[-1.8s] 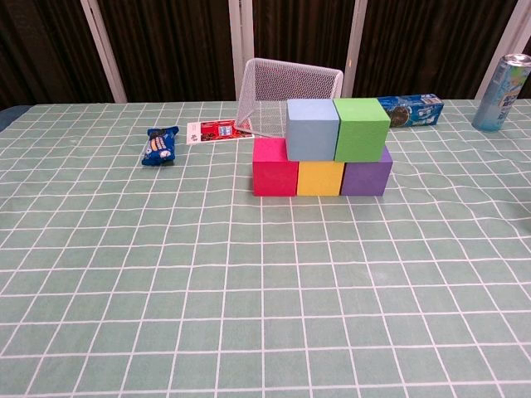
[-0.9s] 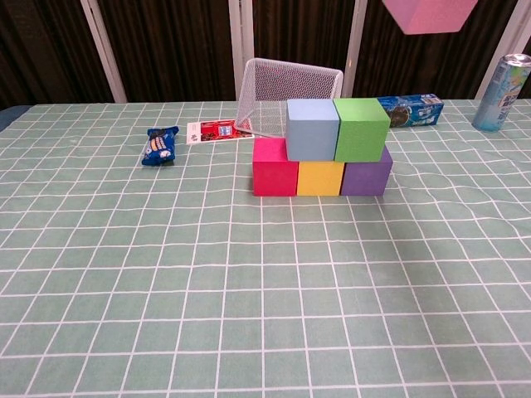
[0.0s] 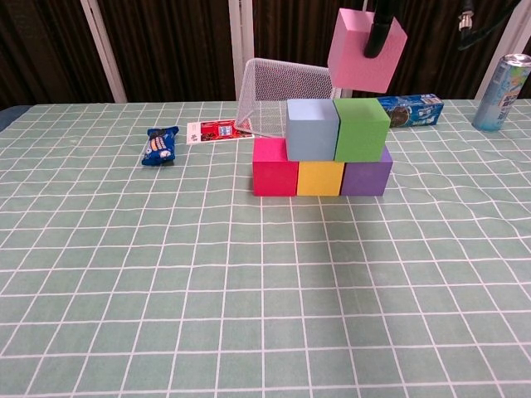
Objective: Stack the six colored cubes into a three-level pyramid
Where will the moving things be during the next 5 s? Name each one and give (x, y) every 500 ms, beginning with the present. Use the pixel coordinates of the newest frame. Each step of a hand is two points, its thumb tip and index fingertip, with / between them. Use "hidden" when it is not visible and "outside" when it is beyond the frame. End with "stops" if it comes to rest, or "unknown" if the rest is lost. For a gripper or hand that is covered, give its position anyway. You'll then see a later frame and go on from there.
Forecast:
pink cube: (366, 51) (361, 61) (356, 71) (353, 79) (352, 80) (351, 81) (350, 82) (349, 82) (349, 83) (351, 82) (355, 80)
robot hand: (370, 56)/(357, 38) (366, 66)/(352, 48) (361, 77)/(347, 58) (357, 84)/(344, 64) (356, 85)/(343, 65) (355, 86)/(342, 66) (354, 87)/(341, 67) (353, 88)/(340, 68) (353, 89)/(341, 69) (355, 89)/(342, 68) (359, 86)/(345, 65)

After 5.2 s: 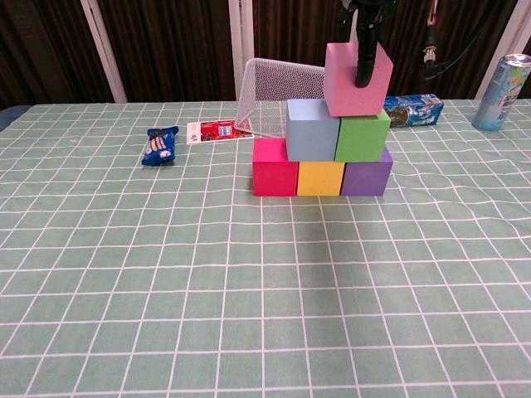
robot hand: (361, 85)/(346, 64) (363, 84)/(348, 63) (361, 87)/(346, 67) (361, 91)/(344, 70) (361, 94)/(344, 70) (367, 90)/(347, 66) (409, 54)/(389, 29) outside outside outside (520, 246)/(494, 171)

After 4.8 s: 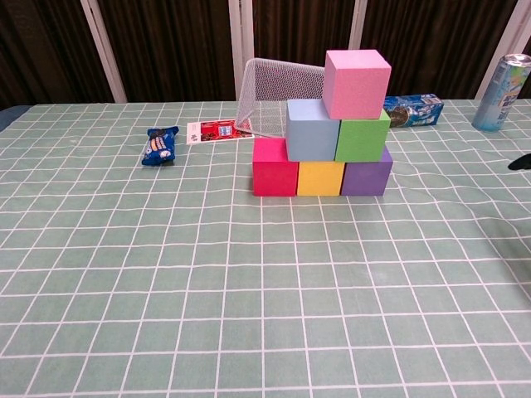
robot hand: (529, 245)/(509, 167) (504, 248)/(473, 176) (466, 226)/(440, 176) (436, 219)/(415, 176) (415, 220)/(397, 178) (408, 221)/(390, 180) (403, 223)/(386, 182) (399, 224)/(383, 183) (405, 222)/(388, 181) (436, 210)/(417, 164) (493, 185)/(471, 125)

